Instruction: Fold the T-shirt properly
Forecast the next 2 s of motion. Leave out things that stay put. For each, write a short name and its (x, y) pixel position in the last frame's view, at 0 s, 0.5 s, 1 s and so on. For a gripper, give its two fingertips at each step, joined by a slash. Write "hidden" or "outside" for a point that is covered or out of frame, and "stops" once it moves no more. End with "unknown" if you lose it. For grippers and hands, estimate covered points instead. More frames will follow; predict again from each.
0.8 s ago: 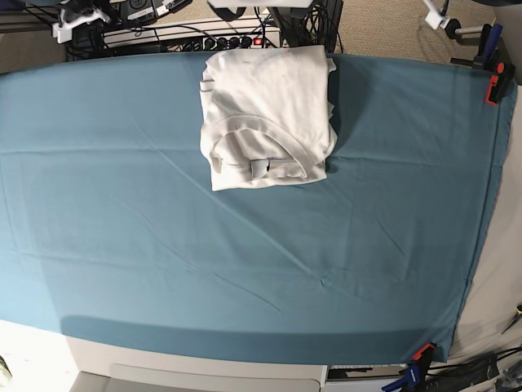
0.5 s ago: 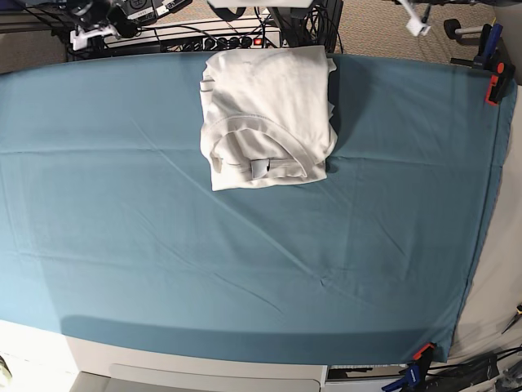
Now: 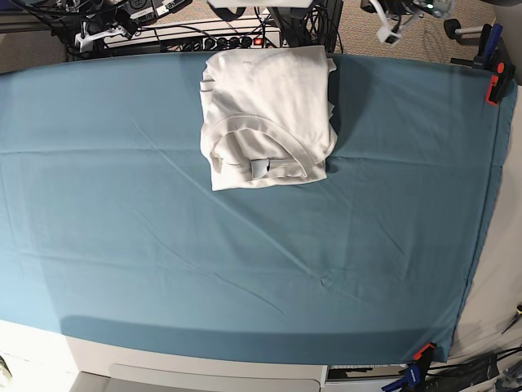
robot's left gripper: (364, 10)/(364, 10) (364, 19)/(363, 19) (354, 26)/(354, 26) (339, 23)/(339, 22) (336, 13)/(335, 12)
robot's right gripper: (138, 28)/(138, 28) (141, 24)/(140, 24) (194, 22)/(194, 22) (200, 31)/(199, 31) (192, 22)/(192, 22)

